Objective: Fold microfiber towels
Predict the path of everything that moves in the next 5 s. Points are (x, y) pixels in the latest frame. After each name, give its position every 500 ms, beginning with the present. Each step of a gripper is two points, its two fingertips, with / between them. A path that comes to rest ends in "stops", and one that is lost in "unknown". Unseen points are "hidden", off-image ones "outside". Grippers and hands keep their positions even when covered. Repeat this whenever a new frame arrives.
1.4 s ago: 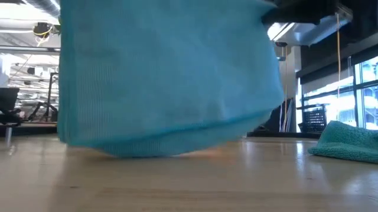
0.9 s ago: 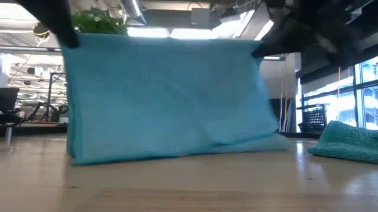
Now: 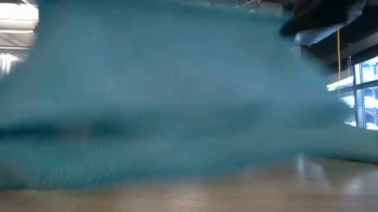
light blue microfiber towel: (171, 97) (172, 110) (173, 123) (179, 135) (204, 145) (204, 145) (189, 147) (152, 152) (120, 162) (115, 163) (115, 163)
robot's left gripper: outside (56, 97)/(56, 97) (66, 102)/(66, 102) (71, 125)/(71, 125) (54, 156)/(51, 159) (93, 84)/(93, 85) (150, 116)/(151, 119) (94, 153)/(97, 155) (51, 139)/(55, 135) (128, 68)/(131, 64) (122, 80)/(126, 76)
robot's right gripper: (282, 32)/(281, 32) (239, 106)/(238, 105) (249, 118)/(248, 117) (281, 138)/(280, 137) (315, 151)/(308, 149) (317, 96)/(289, 93) (289, 121)/(272, 116) (295, 128)/(279, 124) (281, 122)/(267, 118) (271, 140)/(258, 129) (269, 150)/(265, 146)

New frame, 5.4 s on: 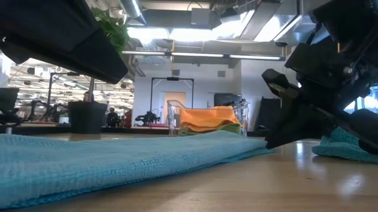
light blue microfiber towel: (115, 163) (125, 163) (135, 163) (139, 163) (141, 163) (142, 163) (133, 161) (125, 158) stops
robot's left gripper: (122, 80)/(125, 76) (121, 80)/(124, 77) (73, 106)/(73, 103) outside outside (109, 78)/(109, 78) (121, 152)/(122, 152) (185, 121)/(185, 121) (104, 125)/(104, 125) (59, 135)/(59, 135) (55, 155)/(39, 165)
robot's right gripper: (267, 147)/(267, 146) (297, 137)/(296, 136) (312, 156)/(304, 152) (302, 107)/(288, 101) (264, 102)/(250, 101) (261, 145)/(255, 142) (232, 140)/(228, 137) (198, 147)/(195, 142) (183, 123)/(181, 119) (228, 103)/(208, 99) (263, 82)/(208, 66)

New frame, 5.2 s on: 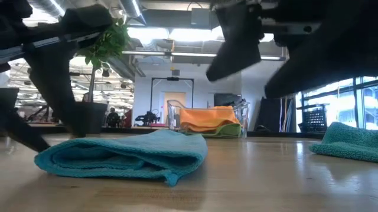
light blue microfiber towel: (124, 155) (131, 155) (204, 158) (211, 153) (219, 147) (226, 138) (233, 122) (234, 112) (237, 98) (219, 90) (177, 91)
robot's left gripper: (83, 142)/(60, 158) (104, 160)/(72, 183) (163, 154)/(137, 185) (182, 152)/(164, 180) (198, 143)/(189, 165) (222, 122)/(222, 122) (258, 77)/(258, 77) (243, 76)/(243, 76) (214, 64)/(214, 64) (193, 16)/(192, 16) outside
robot's right gripper: (270, 92)/(212, 77) (271, 109)/(222, 96) (280, 123)/(231, 108) (301, 154)/(241, 121) (304, 186)/(243, 147) (271, 163)/(234, 129) (279, 160)/(251, 129) (275, 136)/(260, 119) (291, 120)/(289, 119) (282, 87)/(281, 87) (218, 82)/(217, 81)

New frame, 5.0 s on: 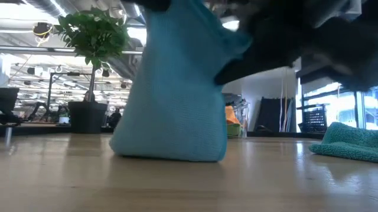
light blue microfiber towel: (177, 91) (162, 107) (165, 121) (150, 117) (141, 121) (138, 130) (137, 133) (137, 133) (149, 134) (168, 134) (180, 135)
robot's left gripper: outside (123, 64)/(123, 64) (134, 90)/(134, 91) (127, 78)/(127, 78) (126, 92)/(126, 92) (130, 90)/(137, 98) (108, 74)/(115, 80) (90, 58)/(98, 54) (89, 69)/(96, 66) (87, 70)/(95, 66) (82, 72)/(90, 65)
robot's right gripper: (218, 82)/(217, 81) (188, 101)/(188, 100) (188, 127)/(187, 126) (196, 108)/(190, 103) (231, 88)/(209, 87) (269, 77)/(238, 75) (195, 95)/(188, 87) (150, 100)/(149, 99) (174, 147)/(173, 143) (184, 115)/(181, 111) (180, 118)/(174, 111)

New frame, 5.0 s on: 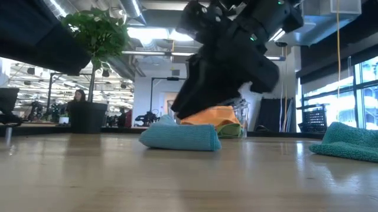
light blue microfiber towel: (180, 135) (180, 135) (180, 134) (202, 133) (207, 69) (226, 86) (216, 98) (201, 107) (197, 111) (196, 112) (200, 117)
robot's left gripper: (82, 72)/(90, 65) (84, 72)/(91, 66) (83, 72)/(90, 67) (87, 71)/(94, 66) (87, 72)/(95, 66) (88, 72)/(95, 67) (87, 72)/(94, 65) (84, 69)/(91, 59) (80, 68)/(87, 56) (80, 68)/(87, 57) (86, 69)/(93, 59)
robot's right gripper: (180, 118)/(174, 111) (185, 158)/(178, 141) (188, 161)/(184, 152) (198, 146)/(197, 145) (205, 54)/(205, 54) (221, 71)/(221, 71) (210, 86)/(210, 86) (190, 100)/(191, 100) (183, 97)/(187, 99) (194, 91)/(198, 88) (201, 123)/(203, 121)

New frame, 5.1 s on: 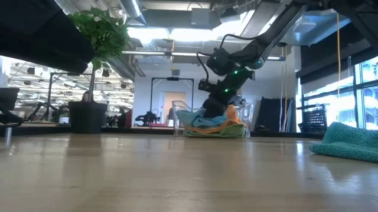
robot's left gripper: (86, 69)/(93, 59) (86, 69)/(93, 59) (90, 69)/(97, 59) (91, 69)/(99, 60) (113, 67)/(122, 60) (236, 70)/(251, 69) (277, 66)/(287, 60) (282, 56)/(295, 48) (258, 56)/(271, 48) (303, 40)/(325, 27) (308, 115)/(325, 113)
robot's right gripper: (203, 122)/(204, 120) (201, 90)/(203, 89) (204, 117)/(206, 115) (208, 80)/(209, 79) (257, 66)/(255, 71) (342, 120)/(334, 124) (338, 108)/(319, 113) outside/(354, 149) (309, 103)/(306, 104) outside outside

